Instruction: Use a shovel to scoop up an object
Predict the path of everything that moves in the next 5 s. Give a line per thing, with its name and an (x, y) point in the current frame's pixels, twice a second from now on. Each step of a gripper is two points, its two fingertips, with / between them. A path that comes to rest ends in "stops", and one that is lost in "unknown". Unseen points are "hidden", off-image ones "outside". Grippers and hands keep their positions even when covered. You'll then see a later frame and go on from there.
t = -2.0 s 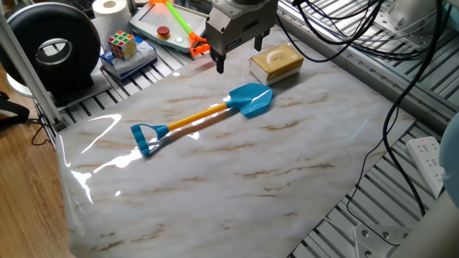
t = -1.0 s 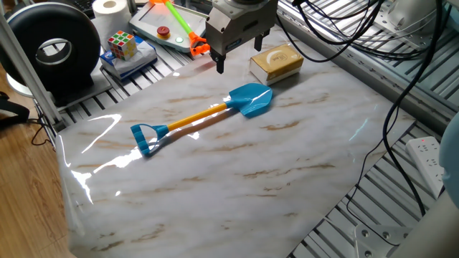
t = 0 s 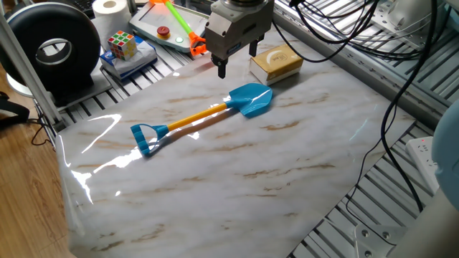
gripper: (235, 69)/(240, 66) (236, 69)/(239, 67) (236, 69)/(239, 67) (236, 68)/(239, 66) (236, 68)/(239, 66) (232, 66)/(235, 64) (222, 70)/(224, 67) (214, 88)/(214, 85) (208, 96)/(207, 93) (211, 102)/(210, 99) (218, 107)/(216, 104)

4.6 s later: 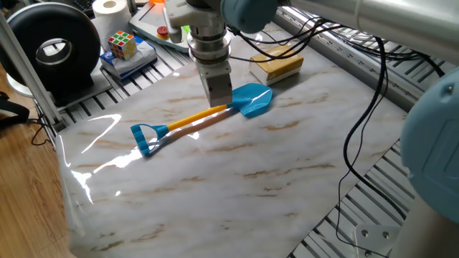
gripper: (214, 104)/(212, 101) (217, 106)/(216, 103) (194, 104)/(190, 99) (204, 107)/(189, 94) (219, 110)/(210, 102) (219, 112)/(212, 103) (214, 116)/(206, 106) (210, 120)/(203, 109) (209, 119)/(202, 108) (206, 122)/(199, 111) (206, 124)/(199, 113)

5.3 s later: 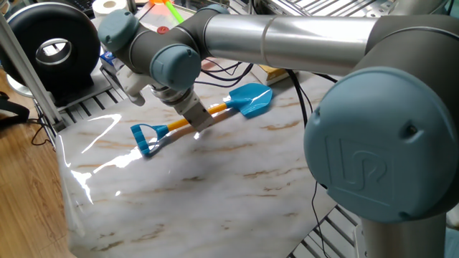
blue and yellow toy shovel: (206, 115) (206, 115) (207, 118) (206, 118) (202, 113) (197, 104) (191, 94) (189, 88) (191, 87) stops
gripper: (207, 124)/(200, 113) (208, 125)/(201, 114) (206, 122)/(204, 119) (204, 122)/(202, 119) (201, 118)/(200, 115) (196, 107)/(194, 104) (189, 100)/(187, 97) (188, 92)/(186, 89) (191, 90)/(189, 88) stops

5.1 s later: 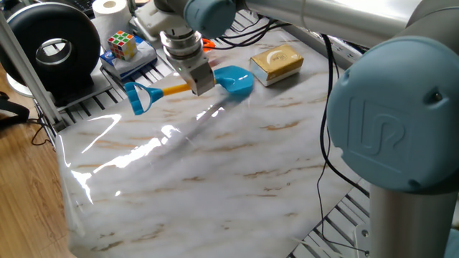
blue and yellow toy shovel: (192, 87) (196, 90) (206, 89) (215, 87) (230, 82) (246, 79) (254, 76) (260, 74) (266, 71) (263, 69) (254, 70)
gold and white tissue pack: (276, 64) (276, 64) (281, 62) (286, 60) (296, 57) (304, 54) (307, 52) (309, 52) (310, 51) (311, 50) (302, 51)
gripper: (193, 91)/(191, 88) (197, 94)/(195, 91) (206, 94)/(204, 91) (218, 90)/(216, 87) (234, 86)/(232, 83) (248, 82)/(245, 80) (258, 79)/(256, 76) (266, 77)/(264, 74) (268, 76)/(266, 74) (263, 72)/(261, 70) (256, 71)/(254, 68)

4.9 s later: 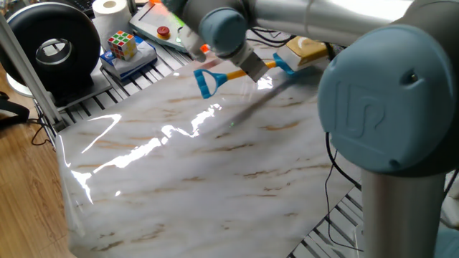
blue and yellow toy shovel: (256, 70) (247, 67) (247, 68) (248, 69) (253, 72) (265, 78) (274, 81) (279, 83) (283, 84) stops
gold and white tissue pack: (303, 52) (296, 47) (297, 46) (298, 44) (303, 46) (314, 52) (321, 55) (325, 58) (329, 60) stops
gripper: (259, 72)/(257, 69) (252, 69)/(250, 67) (246, 67)/(244, 65) (251, 67)/(248, 66) (260, 71)/(257, 69) (271, 78)/(268, 76) (279, 82)/(276, 80) (285, 85)/(283, 83) stops

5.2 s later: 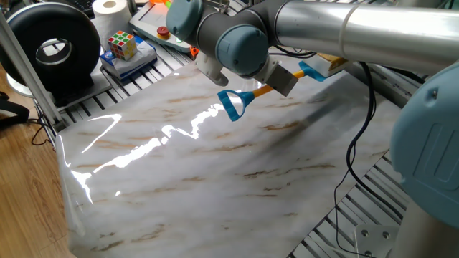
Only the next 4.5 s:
blue and yellow toy shovel: (283, 82) (288, 87) (293, 92) (298, 97) (304, 106) (311, 110) (313, 113) (309, 115) stops
gold and white tissue pack: (329, 58) (332, 62) (337, 66) (341, 70) (347, 79) (353, 85) (354, 88) (349, 90) (348, 88) (345, 87)
gripper: (288, 83)/(285, 81) (288, 80)/(285, 78) (295, 85)/(292, 83) (303, 97)/(300, 95) (309, 106)/(306, 104) (315, 110)/(312, 108) (317, 114)/(314, 112) (310, 116)/(307, 114) (307, 112)/(304, 110) (317, 112)/(304, 105)

